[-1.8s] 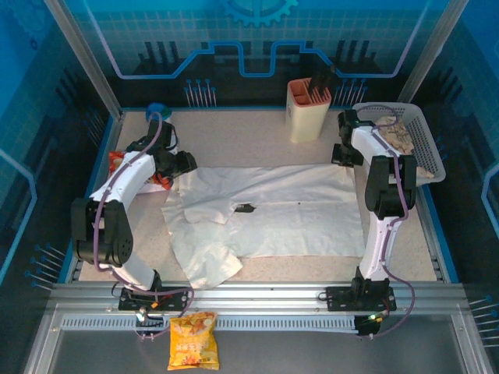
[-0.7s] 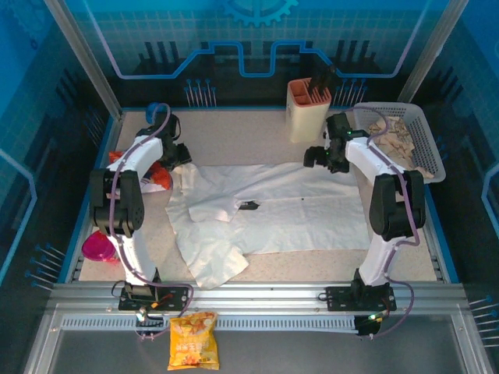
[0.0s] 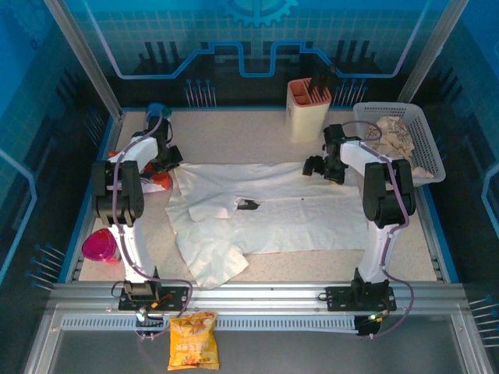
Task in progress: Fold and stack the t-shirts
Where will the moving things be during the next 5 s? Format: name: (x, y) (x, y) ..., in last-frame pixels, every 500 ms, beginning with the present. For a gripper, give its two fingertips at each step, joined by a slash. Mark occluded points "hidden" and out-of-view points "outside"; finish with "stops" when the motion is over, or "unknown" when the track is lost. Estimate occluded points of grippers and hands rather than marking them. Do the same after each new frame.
robot's left gripper: (171, 161)/(171, 161) (166, 164)/(175, 158) (181, 184)/(193, 176) (188, 213)/(197, 208) (190, 207)/(198, 203) (199, 189)/(199, 189) (203, 177)/(203, 176) stops
robot's right gripper: (311, 173)/(332, 180) (312, 171)/(334, 179) (309, 166)/(333, 174) (309, 176)/(332, 186) (308, 176)/(331, 185) (307, 176)/(330, 185) (304, 177)/(326, 187) (257, 195)/(267, 198) (230, 201)/(238, 205) (224, 199)/(231, 203) (228, 203)/(229, 204)

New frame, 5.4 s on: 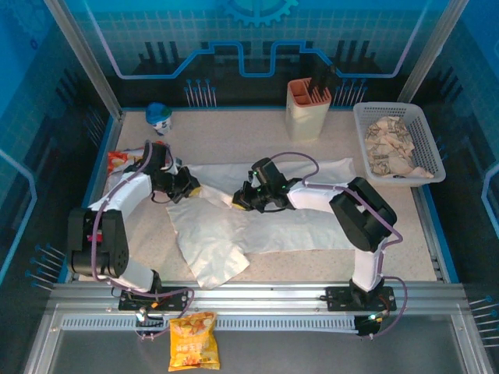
robot's left gripper: (198, 184)/(198, 184) (197, 203)/(197, 203) (191, 209)/(191, 209) (191, 212)/(192, 211) (181, 213)/(188, 206) (196, 223)/(201, 217) (202, 222)/(202, 222) (198, 221)/(203, 217) (182, 177)/(190, 169) (199, 174)/(206, 167) (203, 164)/(209, 157)
robot's right gripper: (233, 201)/(233, 201) (236, 207)/(236, 207) (236, 210)/(236, 210) (238, 209)/(239, 209) (238, 209)/(253, 216) (240, 215)/(248, 218) (241, 215)/(242, 215) (239, 217)/(249, 219) (259, 184)/(283, 188) (288, 178)/(309, 186) (299, 168)/(318, 178)

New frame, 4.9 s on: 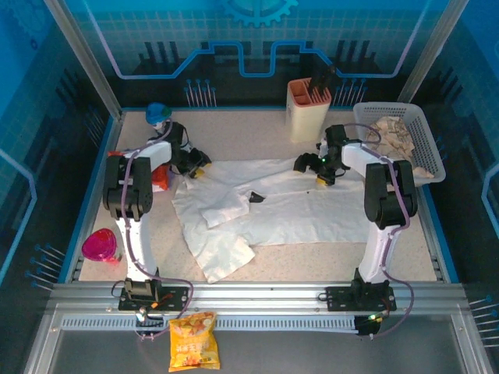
white t-shirt: (264, 208) (264, 206) (263, 204) (263, 204) (263, 204) (264, 203) (267, 199) (269, 195) (270, 193) stops
robot's left gripper: (202, 168)/(208, 161) (199, 150)/(205, 144) (197, 195)/(207, 187) (197, 245)/(207, 235) (202, 271)/(211, 262) (211, 260)/(213, 258) (204, 223)/(204, 223) (187, 200)/(187, 200) (189, 182)/(189, 182) (191, 179)/(191, 178) (191, 179)/(191, 178)
robot's right gripper: (299, 169)/(318, 179) (303, 160)/(325, 169) (331, 194)/(352, 206) (347, 215)/(365, 232) (349, 211)/(365, 229) (353, 212)/(369, 231) (353, 214)/(368, 234) (354, 220)/(368, 237) (353, 228)/(365, 240) (355, 233)/(361, 239) (357, 223)/(357, 224)

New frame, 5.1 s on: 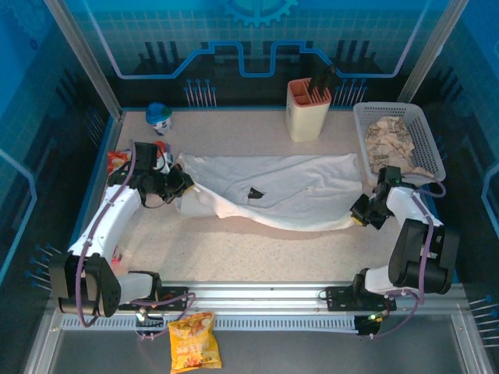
robot's left gripper: (191, 179)/(191, 178) (192, 178)/(192, 178) (192, 180)/(192, 180) (191, 180)/(191, 180) (191, 181)/(191, 181) (191, 181)/(191, 181) (191, 182)/(191, 181) (188, 204)/(188, 204) (192, 186)/(192, 186) (192, 182)/(192, 181) (189, 192)/(189, 192)
robot's right gripper: (358, 218)/(359, 219) (350, 193)/(364, 205) (356, 203)/(365, 211) (357, 197)/(364, 202) (358, 198)/(364, 203) (358, 199)/(362, 202) (362, 200)/(362, 200) (361, 215)/(362, 215) (364, 206)/(365, 207) (365, 202)/(366, 202) (363, 216)/(363, 216)

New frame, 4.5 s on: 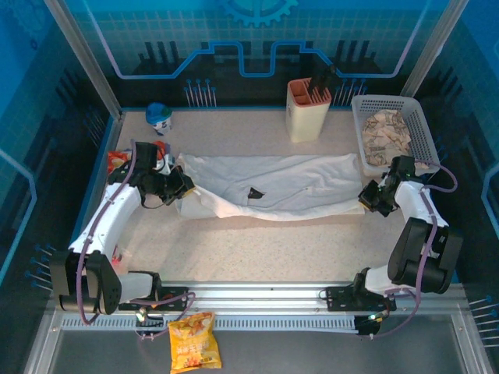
robot's left gripper: (192, 182)/(192, 182) (189, 194)/(189, 194) (191, 192)/(192, 192) (192, 174)/(193, 174) (192, 169)/(192, 168) (190, 165)/(194, 160) (178, 178)/(187, 170) (177, 216)/(186, 208) (177, 218)/(185, 210) (179, 210)/(183, 206) (177, 207)/(177, 207)
robot's right gripper: (365, 202)/(366, 203) (363, 217)/(364, 217) (369, 213)/(369, 213) (369, 198)/(369, 199) (364, 194)/(364, 194) (359, 186)/(364, 193) (354, 190)/(371, 208) (358, 207)/(367, 218) (362, 211)/(365, 214) (363, 209)/(364, 210) (367, 211)/(367, 211)

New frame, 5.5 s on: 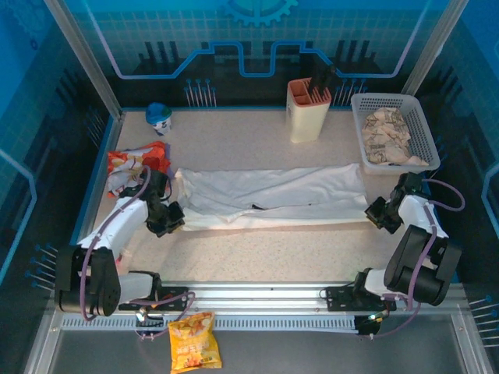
robot's left gripper: (178, 221)/(178, 220) (174, 225)/(187, 215) (220, 210)/(230, 204) (225, 219)/(233, 210) (229, 215)/(234, 210) (233, 205)/(233, 205) (238, 194)/(238, 194) (238, 188)/(240, 187) (210, 177)/(219, 172) (196, 181)/(204, 177) (195, 180)/(202, 178)
robot's right gripper: (375, 220)/(375, 220) (365, 207)/(384, 227) (350, 200)/(371, 217) (350, 199)/(370, 216) (350, 199)/(369, 216) (350, 199)/(369, 216) (349, 200)/(368, 216) (347, 200)/(366, 216) (344, 200)/(362, 215) (342, 197)/(359, 212) (340, 197)/(358, 212)

